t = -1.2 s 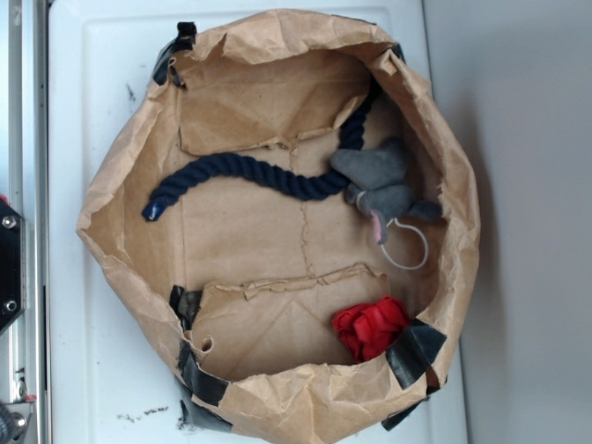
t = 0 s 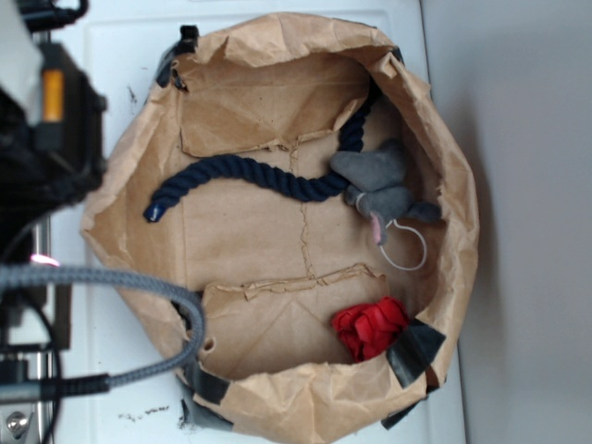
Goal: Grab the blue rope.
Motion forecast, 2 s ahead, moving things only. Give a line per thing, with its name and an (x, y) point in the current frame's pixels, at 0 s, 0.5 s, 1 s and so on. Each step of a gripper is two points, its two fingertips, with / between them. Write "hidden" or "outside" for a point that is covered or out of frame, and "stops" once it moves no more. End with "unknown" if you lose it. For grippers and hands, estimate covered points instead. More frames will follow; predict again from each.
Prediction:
black robot gripper: (72, 125)/(72, 190) (154, 136)/(152, 197) (236, 146)/(232, 204) (264, 158)/(260, 204) (256, 171)/(253, 200)

